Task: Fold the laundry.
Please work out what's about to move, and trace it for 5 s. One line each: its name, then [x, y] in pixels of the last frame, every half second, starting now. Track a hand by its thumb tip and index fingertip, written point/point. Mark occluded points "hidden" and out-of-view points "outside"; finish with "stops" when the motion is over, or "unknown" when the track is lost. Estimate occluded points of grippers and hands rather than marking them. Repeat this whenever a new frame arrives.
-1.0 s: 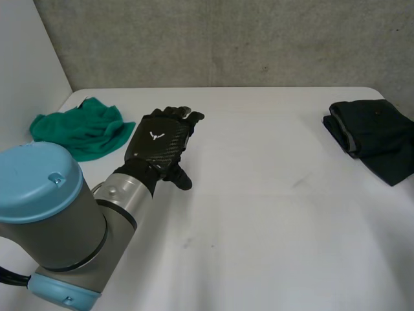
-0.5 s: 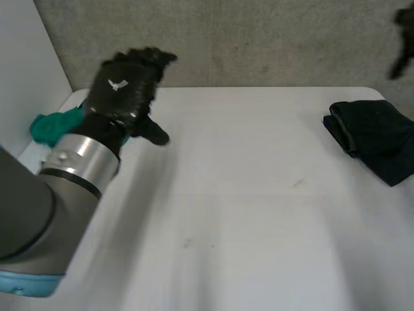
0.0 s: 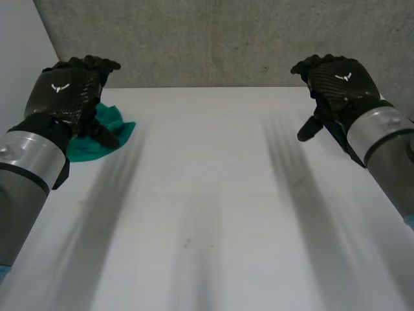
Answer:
green towel: [83, 130] [83, 130] [83, 130] [83, 130] [83, 130] [83, 130] [83, 130] [83, 131] [121, 146] [204, 185] [206, 200]
left robot hand: [116, 144]/[119, 66] [124, 141]/[127, 62] [139, 131]/[140, 49] [151, 133]/[152, 52] [154, 141]/[156, 64] [154, 138]/[156, 61] [131, 135]/[133, 72] [93, 138]/[98, 98] [125, 156]/[132, 115] [200, 188]/[217, 126] [135, 193]/[157, 138]
right robot hand: [301, 137]/[292, 71] [310, 130]/[305, 59] [298, 129]/[288, 54] [296, 144]/[283, 72] [296, 150]/[282, 79] [296, 151]/[283, 81] [294, 153]/[280, 83] [293, 158]/[277, 90] [296, 159]/[281, 93] [309, 167]/[290, 104] [312, 214]/[283, 167]

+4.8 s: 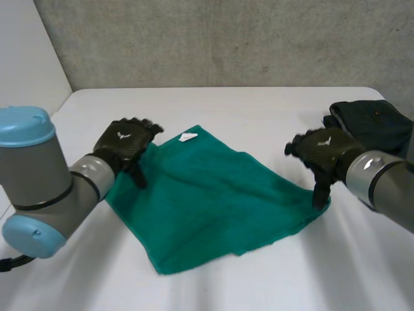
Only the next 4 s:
green towel: [206, 200] [206, 200] [217, 179] [214, 178] [214, 178] [224, 173] [230, 168] [224, 161] [218, 154]
left robot hand: [142, 185]/[162, 130] [120, 208]/[146, 155] [117, 207]/[144, 153] [126, 207]/[148, 161] [125, 208]/[144, 171] [126, 183]/[139, 160] [127, 159]/[135, 147] [127, 137]/[134, 125] [128, 115]/[132, 103]
right robot hand: [318, 206]/[287, 152] [299, 231]/[276, 200] [289, 132]/[273, 111] [291, 143]/[267, 100] [304, 218]/[279, 166] [294, 234]/[276, 184] [283, 243]/[270, 197] [263, 225]/[253, 189] [244, 207]/[236, 181]

